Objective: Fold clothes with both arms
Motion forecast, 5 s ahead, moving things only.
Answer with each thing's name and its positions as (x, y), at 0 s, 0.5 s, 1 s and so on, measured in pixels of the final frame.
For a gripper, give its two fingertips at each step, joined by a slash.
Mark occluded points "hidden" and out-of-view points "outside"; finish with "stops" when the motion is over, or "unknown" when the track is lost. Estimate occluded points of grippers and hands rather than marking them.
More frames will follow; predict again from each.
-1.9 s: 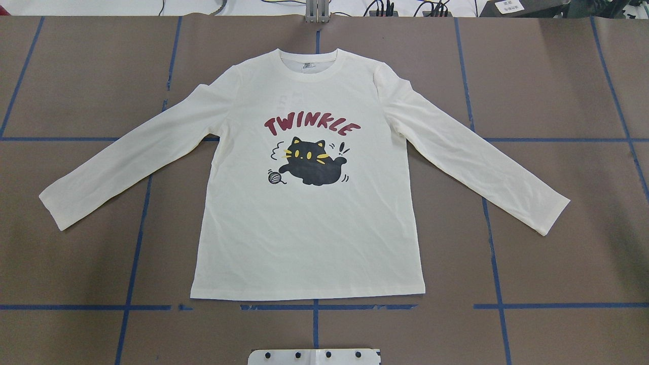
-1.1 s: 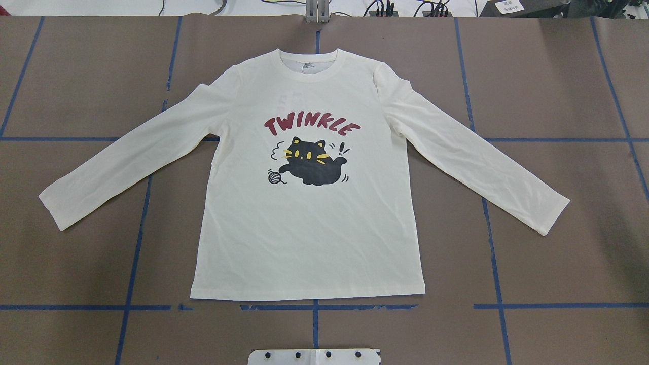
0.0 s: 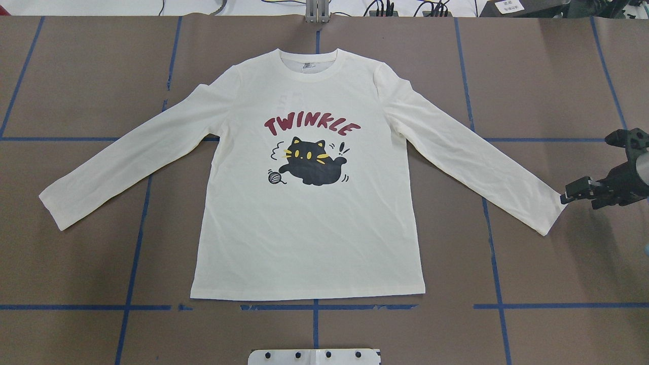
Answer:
white long-sleeve cat shirt: (308, 174) (308, 174) (308, 174) (308, 174) (301, 173) (294, 173) (290, 174) stops
robot's left gripper: outside outside outside outside outside outside outside outside outside outside (11, 180)/(43, 180)
robot's right gripper: (562, 201)/(591, 205) (553, 202)/(571, 207) (551, 202)/(559, 204) (545, 196)/(545, 196) (460, 156)/(461, 157) (334, 104)/(335, 104) (251, 88)/(252, 88) (224, 104)/(224, 104) (221, 107)/(222, 108) (203, 103)/(228, 116) (268, 104)/(302, 126)

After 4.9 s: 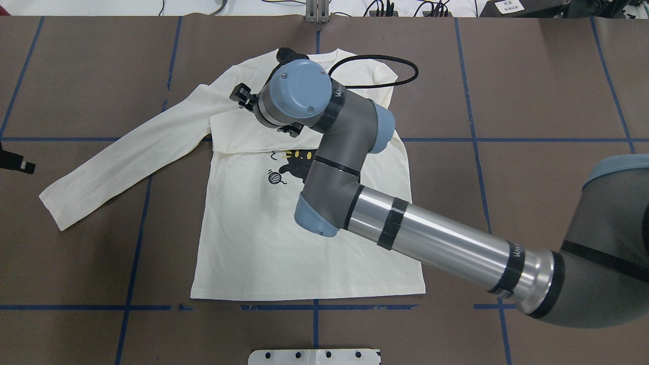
white long-sleeve cat shirt: (288, 175) (288, 175) (288, 175) (288, 175) (288, 175) (288, 175) (289, 175) (294, 176) (300, 177) (306, 178) (309, 180)
robot's left gripper: (1, 168)/(33, 170) (19, 198)/(50, 198) (28, 191)/(58, 191) (32, 191)/(59, 191) (39, 196)/(60, 196) (47, 196)/(61, 196) (68, 199)/(69, 199) (105, 174)/(107, 174) (222, 124)/(223, 124) (340, 106)/(342, 105) (394, 160)/(395, 160)
robot's right gripper: (244, 105)/(278, 126) (317, 102)/(349, 125) (325, 103)/(357, 126) (326, 104)/(358, 127) (344, 109)/(377, 131) (346, 111)/(379, 132) (348, 112)/(380, 133) (361, 107)/(394, 129) (419, 102)/(453, 122) (442, 97)/(476, 116) (463, 93)/(498, 111)

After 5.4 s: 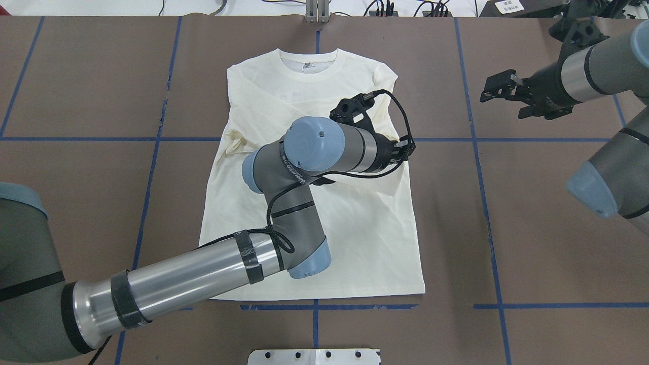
robot's left gripper: (403, 158)/(407, 156) (388, 160)/(408, 151) (311, 158)/(335, 151) (276, 159)/(298, 154) (271, 157)/(294, 151) (271, 157)/(294, 151) (271, 157)/(294, 151) (268, 157)/(291, 151) (228, 192)/(251, 184) (197, 254)/(222, 246) (186, 293)/(211, 284)
robot's right gripper: (482, 99)/(518, 114) (475, 112)/(510, 127) (414, 190)/(447, 209) (395, 265)/(425, 286) (404, 290)/(430, 309) (409, 290)/(431, 306) (415, 285)/(431, 297) (421, 290)/(421, 290) (417, 284)/(417, 284) stops

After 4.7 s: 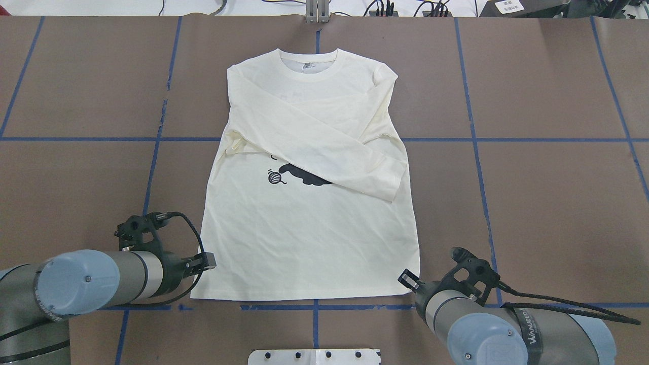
white long-sleeve cat shirt: (310, 181) (310, 181) (310, 181) (310, 181) (310, 181) (312, 183) (319, 211) (323, 221) (324, 201) (326, 169) (327, 159)
robot's left gripper: (188, 273)/(214, 264) (187, 301)/(210, 293) (190, 302)/(211, 294) (189, 302)/(208, 295) (197, 299)/(199, 298) (205, 302)/(206, 302) (200, 314)/(201, 313) (189, 340)/(190, 340) (226, 248)/(227, 248) (223, 164)/(224, 163) (232, 128)/(232, 128)
robot's right gripper: (416, 284)/(416, 284) (416, 284)/(416, 284) (418, 284)/(418, 284) (419, 283)/(419, 283) (420, 283)/(420, 283) (423, 282)/(424, 282) (442, 316)/(442, 316) (459, 328)/(459, 328) (429, 236)/(429, 236) (435, 136)/(435, 136) (426, 87)/(426, 87)

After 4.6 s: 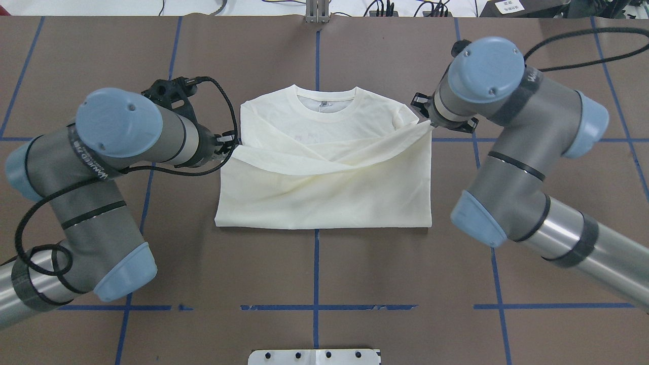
white long-sleeve cat shirt: (327, 163) (327, 158) (327, 153) (326, 149) (324, 148) (324, 148) (324, 148) (324, 148) (324, 148) (328, 153) (338, 166)
robot's left gripper: (224, 155)/(225, 155) (235, 124)/(235, 124) (239, 113)/(239, 113) (232, 103)/(233, 102) (224, 98)/(229, 96) (223, 94)/(235, 88) (220, 95)/(233, 89) (218, 96)/(231, 91) stops
robot's right gripper: (434, 123)/(434, 124) (425, 85)/(425, 85) (423, 99)/(423, 99) (422, 103)/(422, 103) (419, 102)/(420, 102) (413, 101)/(422, 105) (422, 151)/(441, 163) (420, 178)/(439, 191) (418, 186)/(435, 196) (424, 190)/(424, 190) (433, 201)/(433, 201)

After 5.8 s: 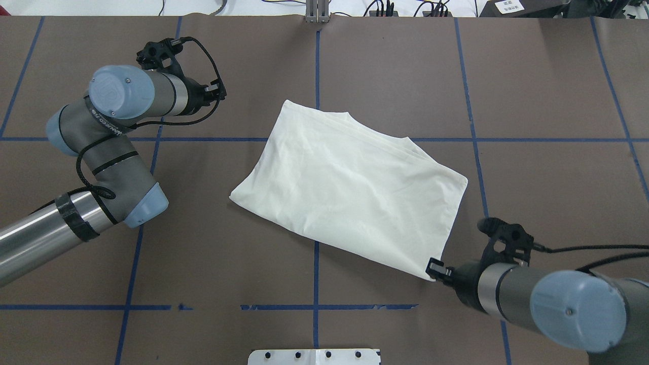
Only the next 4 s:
white long-sleeve cat shirt: (354, 188) (363, 209) (373, 230) (377, 241) (377, 241) (372, 236) (352, 218) (332, 199) (316, 185)
robot's left gripper: (210, 101)/(224, 95) (215, 101)/(228, 95) (231, 162)/(247, 152) (252, 226)/(270, 215) (253, 231)/(268, 222) (255, 215)/(255, 214) (243, 152)/(244, 151) (257, 85)/(260, 83) (254, 87)/(266, 80)
robot's right gripper: (435, 274)/(435, 275) (444, 350)/(444, 350) (426, 344)/(452, 354) (432, 286)/(471, 306) (433, 282)/(472, 302) (436, 282)/(474, 302) (435, 280)/(473, 300) (429, 276)/(467, 296) (387, 263)/(422, 285)

